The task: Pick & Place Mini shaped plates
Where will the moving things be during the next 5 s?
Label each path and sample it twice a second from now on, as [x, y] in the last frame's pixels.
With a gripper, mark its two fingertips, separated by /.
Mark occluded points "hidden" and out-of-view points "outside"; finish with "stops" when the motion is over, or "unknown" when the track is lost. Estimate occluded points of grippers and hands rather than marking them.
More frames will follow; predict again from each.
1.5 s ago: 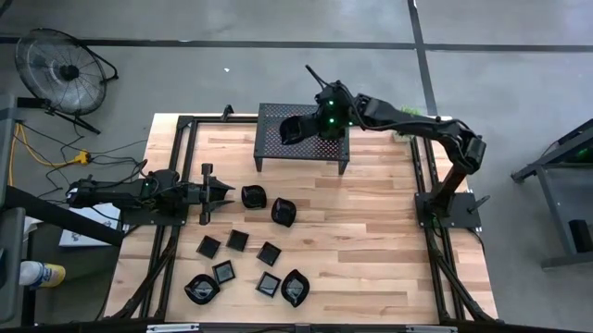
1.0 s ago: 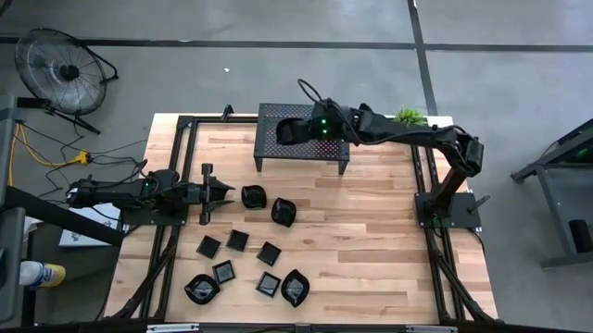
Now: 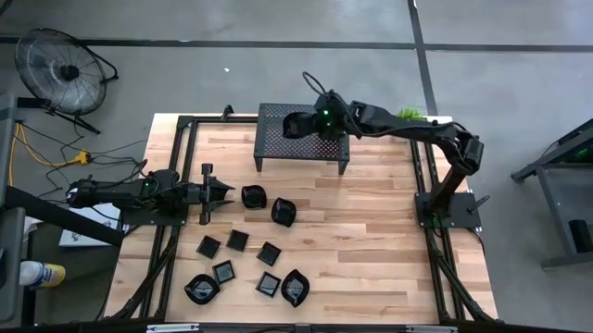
robot's right gripper: [310, 122]/[310, 122] [311, 116]/[311, 116] [308, 124]/[308, 124] [309, 124]/[309, 124] [309, 125]/[309, 125] [307, 126]/[309, 126] [308, 119]/[314, 118] [312, 129]/[317, 126] [314, 174]/[318, 167] [304, 206]/[307, 198] [295, 215]/[298, 208]

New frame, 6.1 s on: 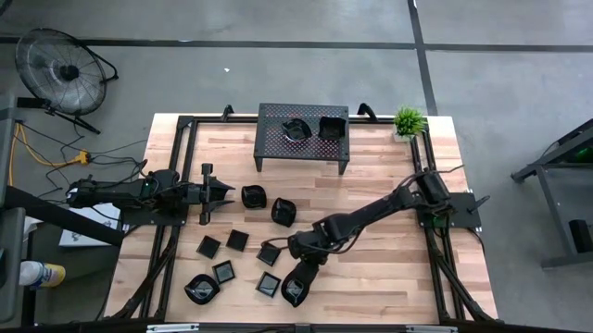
black leaf-shaped dish: [295, 288] [295, 288] [295, 288] [295, 288] [298, 284] [297, 265] [297, 227] [303, 206] [299, 189] [290, 154] [281, 139]
robot's right gripper: [307, 273]/[311, 268] [301, 275]/[304, 269] [301, 276]/[304, 270] [301, 277]/[303, 273] [302, 274]/[302, 274] [301, 252]/[301, 252] [299, 217]/[299, 217] [303, 197]/[303, 197] [304, 188]/[304, 188] [290, 144]/[290, 144] [290, 125]/[290, 125]

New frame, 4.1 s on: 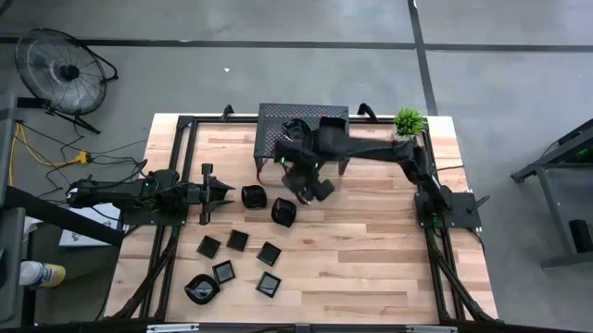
black leaf-shaped dish: [298, 186] [288, 147] [280, 139] [271, 146] [298, 116] [307, 114] [297, 116] [291, 122] [288, 129] [286, 132] [286, 140]
robot's right gripper: [301, 182]/[301, 182] [288, 135]/[288, 135] [289, 128]/[289, 128] [281, 138]/[281, 138] [312, 116]/[312, 116] [320, 119]/[320, 119] [312, 121]/[312, 121] [306, 124]/[306, 124] [298, 133]/[298, 133] stops

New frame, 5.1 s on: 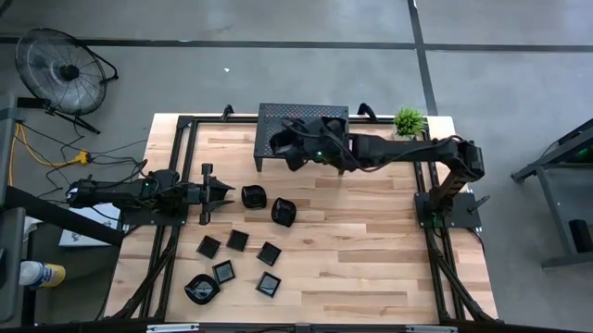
black leaf-shaped dish: [286, 142] [295, 155] [291, 164] [289, 165] [285, 168] [277, 171] [272, 172] stops
robot's left gripper: [235, 190]/[235, 202] [235, 190]/[235, 202] [235, 193]/[234, 204] [235, 191]/[234, 203] [234, 179]/[235, 190] [233, 170]/[236, 182] [235, 165]/[239, 182] [242, 168]/[246, 184] [254, 166]/[258, 181] stops
robot's right gripper: [298, 136]/[298, 136] [306, 149]/[306, 149] [303, 158]/[303, 158] [302, 160]/[302, 160] [297, 161]/[297, 161] [287, 169]/[287, 169] [284, 169]/[284, 169] [284, 168]/[284, 168] stops

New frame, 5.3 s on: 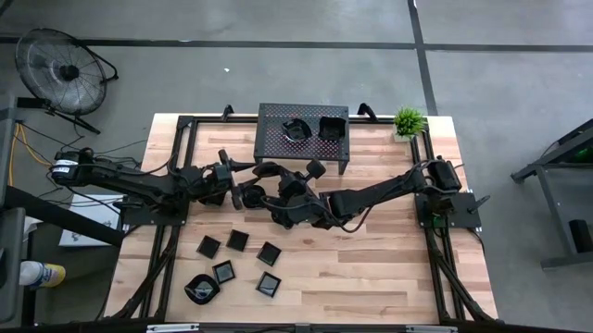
black leaf-shaped dish: [269, 170] [268, 171] [267, 171] [266, 174] [267, 174] [264, 154] [271, 133] [286, 123] [287, 123] stops
robot's left gripper: [256, 165]/[260, 177] [258, 168]/[259, 173] [258, 170]/[258, 171] [258, 171]/[258, 171] [260, 168]/[260, 168] [259, 144]/[259, 144] [267, 125]/[267, 125] [282, 115]/[282, 115] [284, 115]/[284, 115] stops
robot's right gripper: [281, 166]/[281, 166] [280, 167]/[280, 167] [279, 168]/[279, 168] [277, 170]/[277, 169] [277, 167]/[285, 160] [302, 164]/[314, 157] [306, 176]/[318, 169] [307, 178]/[318, 171] [307, 168]/[319, 162] [307, 151]/[320, 146] [308, 152]/[320, 147]

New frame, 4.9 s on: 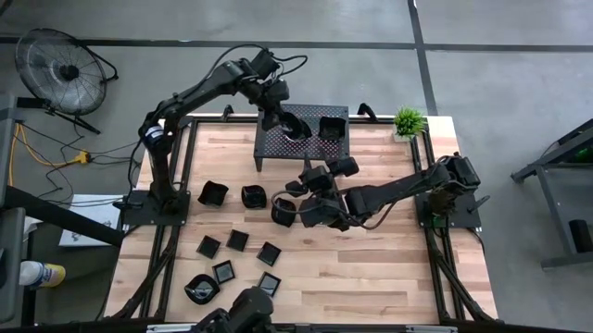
robot's left gripper: [285, 117]/[285, 117] [286, 117]/[286, 117] [288, 115]/[288, 115] [287, 117]/[287, 117] [288, 119]/[288, 119] [287, 119]/[288, 122] [286, 112]/[286, 119] [271, 119]/[270, 126] [263, 138]/[260, 145] [255, 190]/[249, 195] [267, 214]/[261, 217]

